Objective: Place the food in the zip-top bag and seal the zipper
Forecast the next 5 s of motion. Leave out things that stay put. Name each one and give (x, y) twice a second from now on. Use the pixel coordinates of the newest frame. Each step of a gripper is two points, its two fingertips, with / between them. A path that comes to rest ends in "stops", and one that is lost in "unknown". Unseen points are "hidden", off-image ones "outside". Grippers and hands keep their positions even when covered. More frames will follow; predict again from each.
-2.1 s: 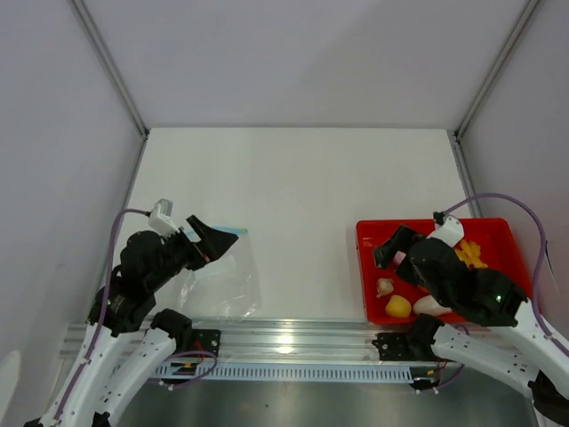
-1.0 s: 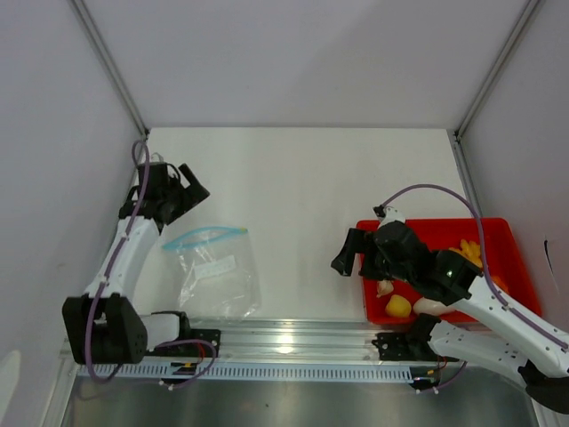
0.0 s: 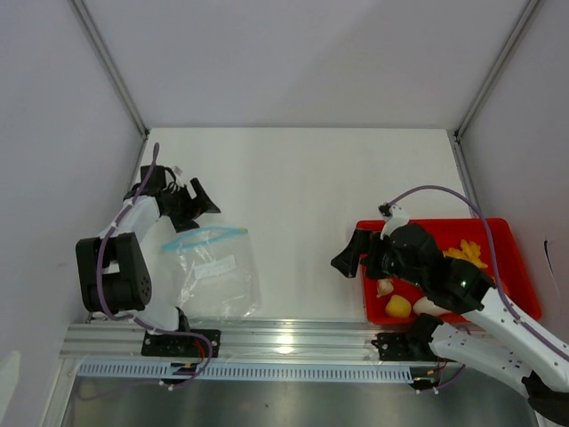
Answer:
clear zip-top bag: (216, 272) (220, 274) (225, 277) (234, 279) (236, 279) (236, 279) (236, 279) (237, 282) stops
robot's left gripper: (199, 225)/(218, 211) (200, 232)/(216, 224) (210, 237)/(216, 235) (225, 231)/(225, 231) (225, 226)/(225, 226) (218, 236)/(219, 236) (215, 241)/(219, 239) (215, 246)/(222, 241) (221, 244)/(228, 239) (234, 241)/(242, 235) (232, 249)/(241, 241)
robot's right gripper: (333, 261)/(360, 260) (333, 262)/(360, 262) (332, 262)/(358, 261) (327, 262)/(354, 261) (312, 253)/(337, 251) (263, 224)/(282, 215) (239, 233)/(252, 223) (248, 257)/(253, 253) (250, 253)/(254, 249) (257, 258)/(257, 258) (261, 248)/(261, 248)

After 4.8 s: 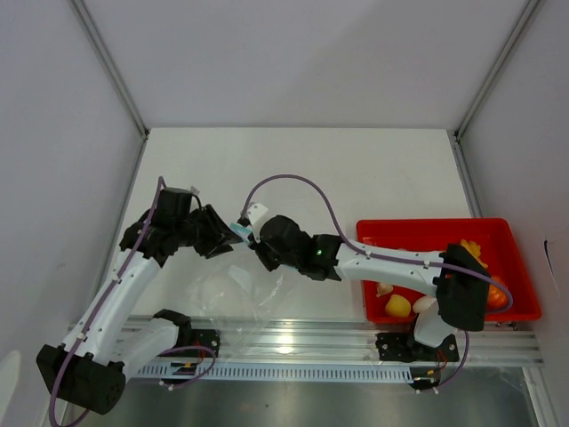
clear zip-top bag: (239, 284) (237, 283) (236, 284) (238, 273) (248, 263) (255, 257) stops
purple onion: (405, 261) (405, 261) (405, 261) (405, 261) (405, 261) (405, 261) (404, 261) (401, 258) (383, 243) (347, 233) (305, 254)
robot's left gripper: (232, 247)/(241, 240) (233, 246)/(243, 236) (240, 248)/(250, 239) (250, 239)/(250, 239) (257, 227)/(257, 227) (265, 227)/(265, 227) (268, 228)/(268, 228) (268, 231)/(268, 231) stops
robot's right gripper: (258, 252)/(258, 252) (257, 252)/(257, 252) (251, 255)/(251, 255) (250, 264)/(271, 243) (330, 208)/(363, 210) (393, 229)/(423, 247) (390, 250)/(418, 265) (388, 252)/(415, 267) (386, 248)/(408, 260) (320, 224)/(342, 225) (263, 248)/(284, 239)

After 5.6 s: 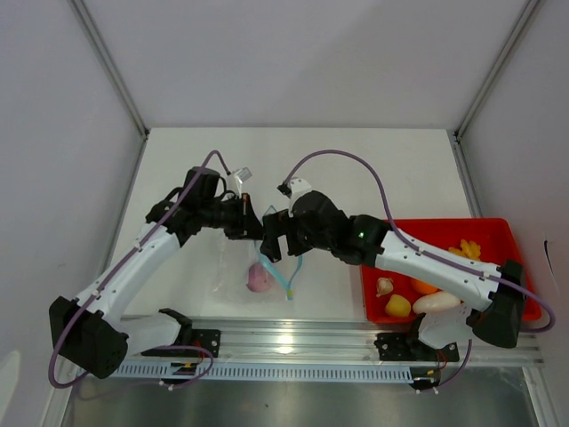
clear zip-top bag: (258, 258) (272, 255) (275, 254) (272, 254) (271, 254) stops
purple onion: (259, 278) (265, 273) (264, 270) (261, 269) (260, 269) (260, 269) (258, 270) (253, 270) stops
garlic bulb: (385, 286) (385, 286) (385, 286) (384, 286) (385, 288) (383, 253) (322, 224) (274, 246) (261, 281) stops
robot's right gripper: (263, 248)/(291, 236) (363, 192)/(394, 202) (365, 257)/(395, 270) (373, 276)/(399, 290) (378, 285)/(393, 294) (382, 260)/(392, 266) (324, 222)/(333, 221) (273, 245)/(289, 237) (280, 236)/(312, 226) (374, 220)/(406, 234) (381, 275)/(409, 294)

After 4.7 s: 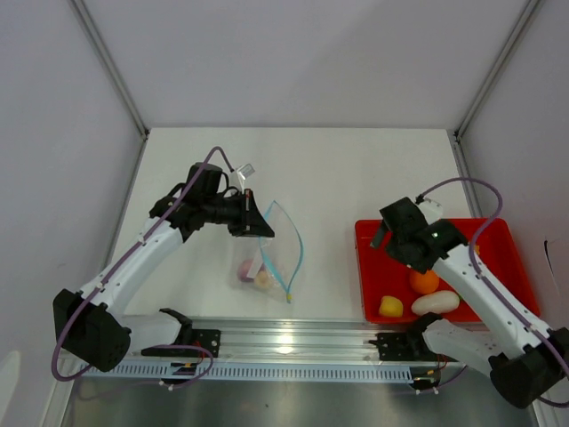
orange: (424, 279) (425, 277) (426, 274) (425, 263) (424, 246) (420, 245) (413, 253) (413, 268) (427, 286) (446, 281) (459, 276)
white radish with green leaves: (439, 302) (439, 302) (439, 302) (439, 302) (439, 302) (439, 302) (439, 302) (442, 304) (451, 307) stops
robot's right gripper: (379, 246)/(410, 262) (380, 279)/(407, 300) (377, 282)/(405, 302) (421, 235)/(438, 263) (449, 249)/(460, 279) (434, 232)/(449, 260) (411, 230)/(431, 253) (393, 236)/(416, 256) (391, 254)/(418, 273) (433, 238)/(455, 264) (458, 251)/(476, 280)

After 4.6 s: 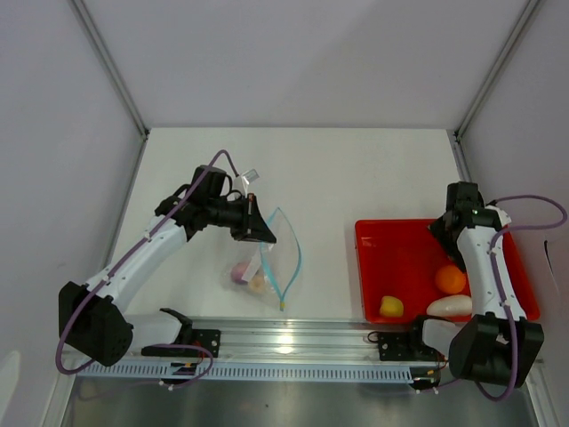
clear zip-top bag: (265, 261) (265, 261) (265, 261) (265, 261) (265, 261) (261, 262) (259, 262) (267, 259) (278, 256) stops
purple onion: (243, 273) (243, 273) (243, 273) (244, 273) (244, 273) (242, 273) (240, 272) (249, 271) (263, 270) stops
garlic bulb: (256, 284) (256, 284) (256, 284) (256, 284) (257, 284) (256, 284) (253, 283) (262, 280) (275, 277) stops
orange: (450, 279) (461, 275) (466, 272) (464, 271) (421, 231) (320, 227) (278, 250) (276, 252) (280, 250) (280, 257) (278, 267)
robot's right gripper: (439, 239)/(461, 266) (460, 257)/(477, 286) (460, 261)/(473, 290) (460, 263)/(469, 283) (437, 230)/(450, 250) (297, 226)/(318, 229) (276, 254)/(299, 249) (263, 267)/(285, 259) (276, 255)/(299, 248) (267, 247)/(299, 235) (360, 194)/(394, 207)

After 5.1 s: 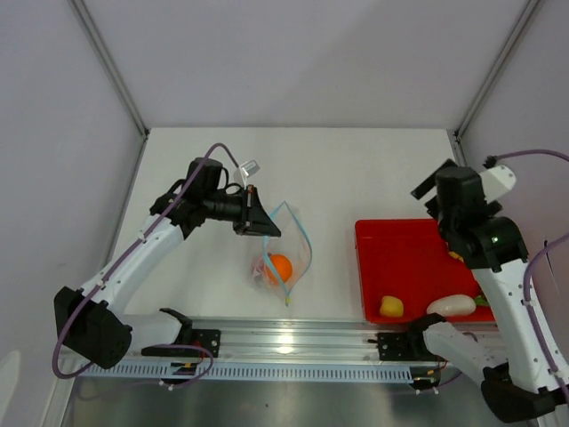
purple onion: (263, 268) (263, 268) (262, 268) (259, 268) (256, 268) (254, 268) stops
garlic bulb: (273, 279) (272, 279) (271, 279) (268, 281) (265, 283) stops
white radish with green leaves: (454, 306) (454, 306) (454, 306) (454, 306) (454, 306) (454, 306) (453, 300) (442, 260) (406, 236) (375, 241) (401, 244)
small orange pumpkin: hidden hidden (507, 287) hidden hidden hidden hidden hidden (391, 205) (356, 210) (383, 210)
robot's right gripper: (424, 187)/(453, 212) (484, 236)/(497, 269) (503, 269)/(503, 301) (499, 268)/(500, 298) (500, 272)/(501, 303) (494, 280)/(496, 310) (496, 281)/(497, 307) (477, 251)/(484, 277) (375, 192)/(400, 204) (333, 212)/(361, 214) (393, 209)/(423, 221)

